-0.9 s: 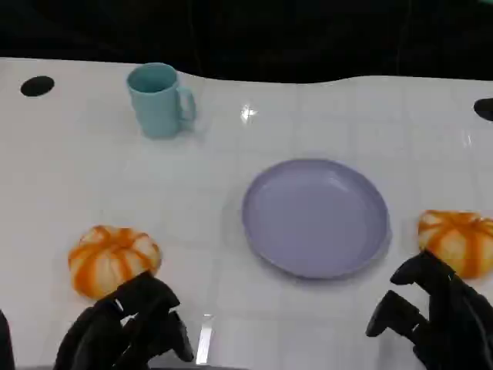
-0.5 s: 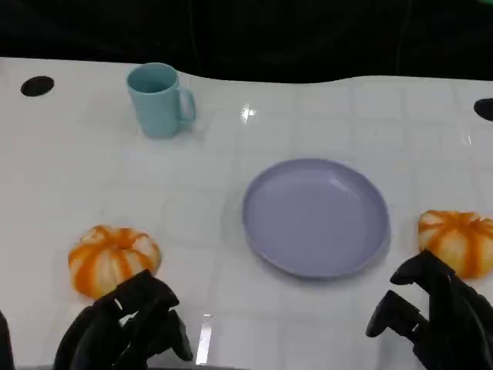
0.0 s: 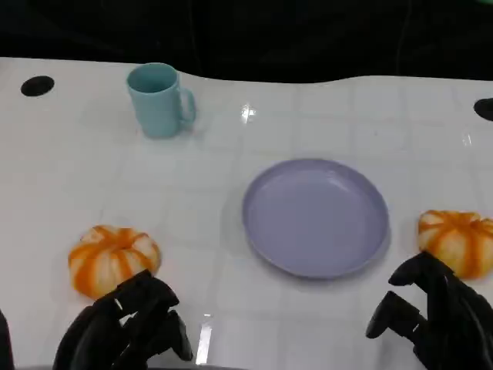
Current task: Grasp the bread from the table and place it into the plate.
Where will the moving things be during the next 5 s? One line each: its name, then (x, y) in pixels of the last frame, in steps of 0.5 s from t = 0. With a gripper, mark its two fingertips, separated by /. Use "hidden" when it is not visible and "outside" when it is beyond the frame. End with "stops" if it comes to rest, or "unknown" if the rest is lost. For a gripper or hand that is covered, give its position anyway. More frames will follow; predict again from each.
round bread with orange stripes: (114, 262) (114, 262) (114, 262) (114, 262) (114, 262) (114, 262) (114, 262) (114, 262) (116, 258) (122, 246) (124, 242)
left gripper: (190, 359)/(179, 303) (190, 350)/(186, 297) (187, 321)/(196, 255) (161, 322)/(166, 233) (135, 322)/(140, 216) (118, 315)/(133, 216) (117, 307)/(133, 222) (116, 300)/(133, 228) (116, 290)/(137, 229) (119, 277)/(139, 223) (126, 273)/(137, 226)

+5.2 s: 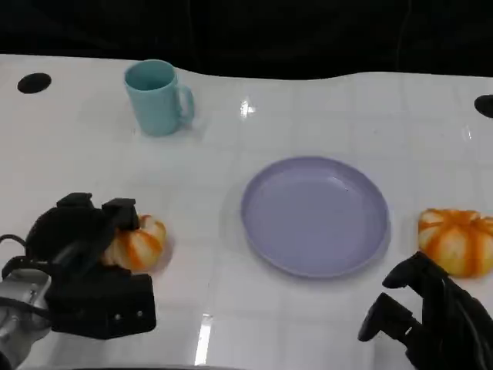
round bread with orange stripes: (124, 242) (147, 212) (191, 188) (253, 174) (308, 180) (315, 191) (310, 213) (303, 224) stops
left gripper: (129, 272)/(136, 227) (157, 244)/(158, 198) (201, 219)/(201, 172) (258, 203)/(262, 157) (306, 208)/(318, 164) (305, 217)/(327, 176) (300, 231)/(326, 185) (297, 225)/(330, 157) (299, 203)/(329, 137) (285, 206)/(299, 143) (233, 266)/(229, 213)

